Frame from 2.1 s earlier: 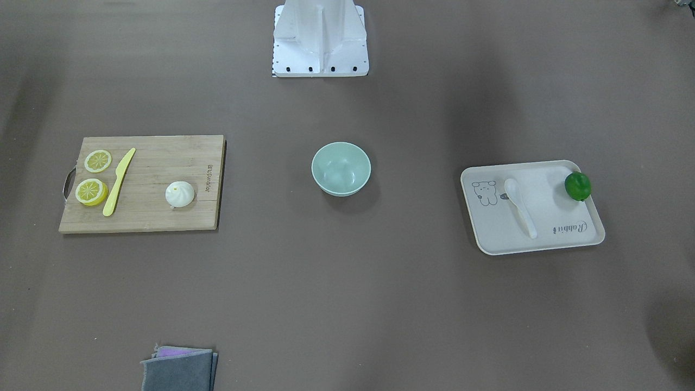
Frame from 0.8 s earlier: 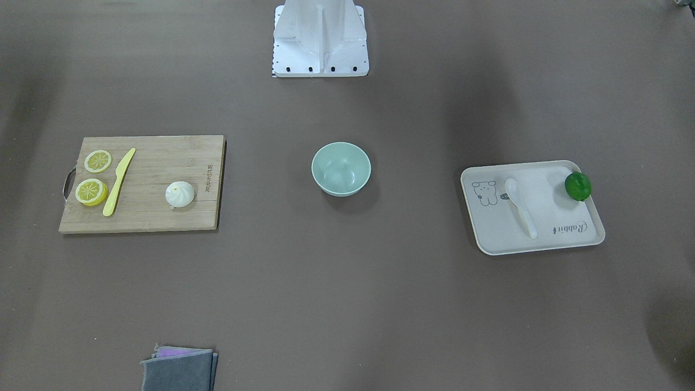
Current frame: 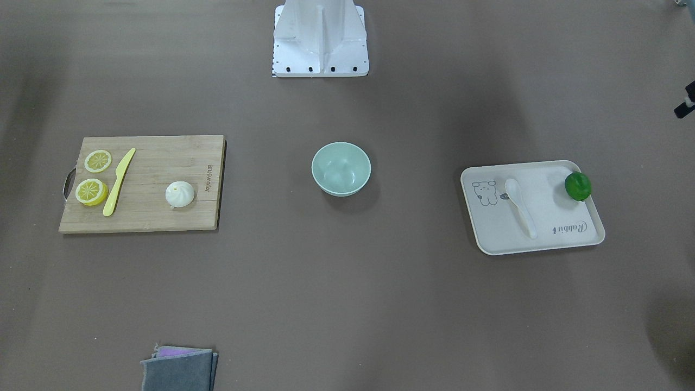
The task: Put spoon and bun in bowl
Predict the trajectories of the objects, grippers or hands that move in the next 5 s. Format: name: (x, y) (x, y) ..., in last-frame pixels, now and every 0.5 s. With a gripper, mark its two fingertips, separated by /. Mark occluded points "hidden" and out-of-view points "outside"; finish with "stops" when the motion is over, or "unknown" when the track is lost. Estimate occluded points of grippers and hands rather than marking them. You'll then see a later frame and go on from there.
white spoon: (520, 206) (520, 206) (520, 206) (520, 206) (520, 206) hidden hidden hidden (347, 181) stops
robot's left gripper: (689, 139)/(649, 138) (599, 185)/(560, 187) (563, 205)/(530, 208) (549, 208)/(521, 211) (539, 209)/(518, 210) (519, 209)/(517, 209) (453, 200)/(450, 200) (373, 177)/(370, 177) (360, 178)/(348, 176) (371, 176)/(333, 171) (374, 179)/(335, 174)
robot's right gripper: outside (2, 149)/outside (43, 161)/(2, 174) (61, 164)/(21, 177) (64, 162)/(24, 176) (66, 165)/(25, 178) (101, 178)/(59, 189) (137, 187)/(96, 196) (143, 193)/(102, 201) (176, 189)/(137, 196) (190, 185)/(161, 191)

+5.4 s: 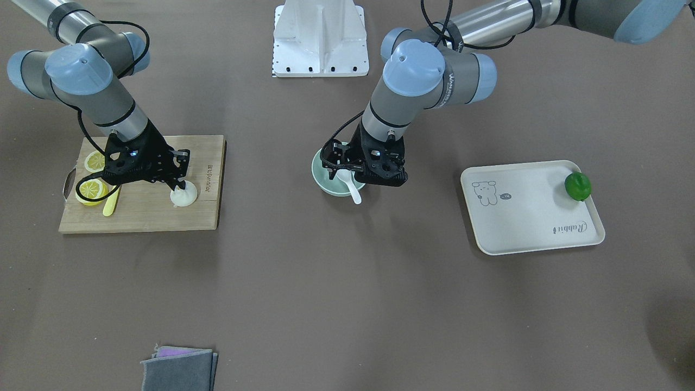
white bun: (184, 193) (239, 175) (294, 156) (340, 142) (341, 145) (340, 151) (340, 158) (339, 165) stops
robot's left gripper: (377, 181)/(339, 177) (437, 182)/(397, 175) (529, 187)/(488, 175) (543, 185)/(502, 172) (544, 182)/(503, 170) (551, 183)/(509, 171) (659, 178)/(611, 165) outside outside stops
robot's right gripper: (184, 188)/(177, 190) (222, 183)/(219, 184) (316, 149)/(314, 150) (340, 136)/(338, 136) (341, 141)/(336, 141) (340, 144)/(310, 146) (222, 171)/(179, 176) (58, 183)/(7, 196) outside outside outside

